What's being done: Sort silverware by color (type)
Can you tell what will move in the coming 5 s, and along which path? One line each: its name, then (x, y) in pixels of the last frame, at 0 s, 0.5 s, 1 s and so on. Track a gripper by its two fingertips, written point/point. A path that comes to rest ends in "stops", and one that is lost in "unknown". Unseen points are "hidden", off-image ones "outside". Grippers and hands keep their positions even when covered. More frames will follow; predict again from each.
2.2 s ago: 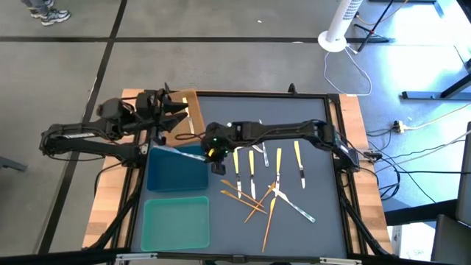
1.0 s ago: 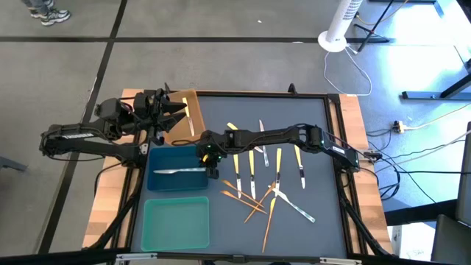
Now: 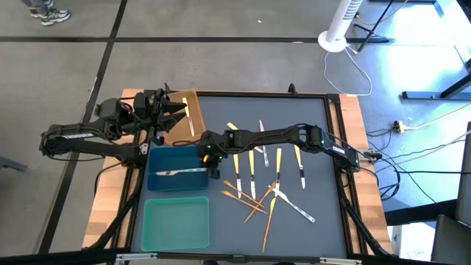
robot's left gripper: (186, 105)/(185, 113) (189, 106)/(189, 114) (204, 112)/(203, 120) (219, 122)/(219, 129) (236, 132)/(235, 139) (254, 145)/(254, 153) (260, 173)/(260, 181) (253, 183)/(252, 192) (250, 194)/(248, 201) stops
robot's right gripper: (201, 166)/(201, 164) (207, 161)/(207, 158) (233, 156)/(232, 152) (265, 144)/(265, 140) (281, 146)/(282, 143) (280, 151)/(281, 148) stops

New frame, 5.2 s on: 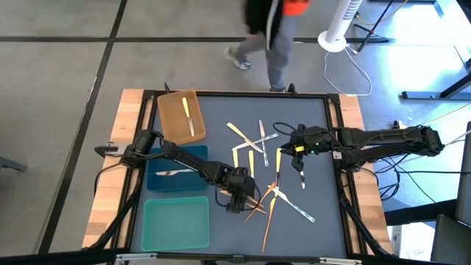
wooden knife: (241, 192) (241, 192) (241, 192) (241, 192) (242, 192) (246, 188) (249, 185) (242, 192) (226, 200) (207, 206) (189, 212)
robot's left gripper: (248, 192)/(246, 199) (248, 191)/(246, 198) (247, 193)/(247, 195) (247, 193)/(247, 194) (248, 194)/(248, 194) (256, 191)/(255, 192) (260, 185)/(259, 186) (252, 194)/(252, 195) (229, 197)/(229, 198) (204, 204)/(205, 205) (189, 209)/(189, 210)

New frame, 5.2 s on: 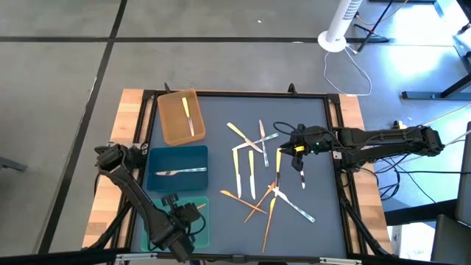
robot's left gripper: (185, 213)/(186, 214) (185, 217)/(185, 218) (181, 216)/(182, 218) (181, 214)/(183, 220) (181, 214)/(183, 220) (180, 215)/(183, 221) (183, 213)/(186, 219) (192, 203)/(194, 210) (211, 194)/(212, 201) (227, 189)/(227, 196) (242, 187)/(241, 195)

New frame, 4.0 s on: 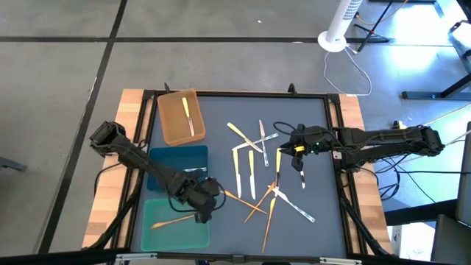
robot's left gripper: (211, 194)/(212, 201) (227, 189)/(227, 196) (242, 187)/(241, 195) (247, 189)/(246, 197) (249, 194)/(248, 201) (246, 197)/(246, 204) (250, 200)/(249, 207) (249, 200)/(249, 207) stops

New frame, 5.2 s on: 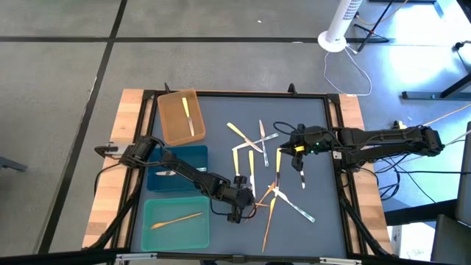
wooden knife: (243, 202) (244, 201) (242, 197) (216, 195) (199, 204) (188, 209) (179, 213) (177, 215) stops
robot's left gripper: (249, 202)/(249, 203) (250, 202)/(250, 203) (247, 196)/(247, 197) (220, 195)/(221, 196) (205, 204)/(205, 205) (194, 207)/(194, 208) (183, 214)/(183, 215) (181, 215)/(182, 216) (181, 214)/(182, 215) (179, 215)/(180, 217) (177, 212)/(181, 218)

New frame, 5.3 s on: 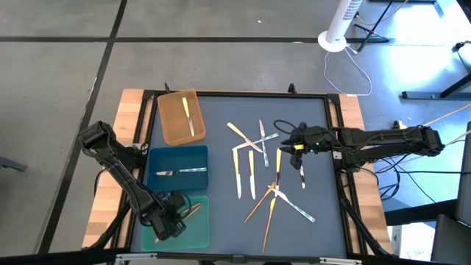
robot's left gripper: (176, 214)/(180, 220) (182, 219)/(185, 226) (194, 216)/(197, 224) (208, 201)/(211, 209) (223, 188)/(224, 196) (228, 179)/(230, 186) (231, 176)/(233, 184) stops
robot's right gripper: (280, 148)/(281, 144) (279, 147)/(282, 140) (279, 148)/(282, 141) (282, 145)/(286, 138) (297, 145)/(303, 140) (302, 150)/(308, 147) (297, 154)/(303, 151) (295, 157)/(302, 154) (294, 157)/(301, 154) stops

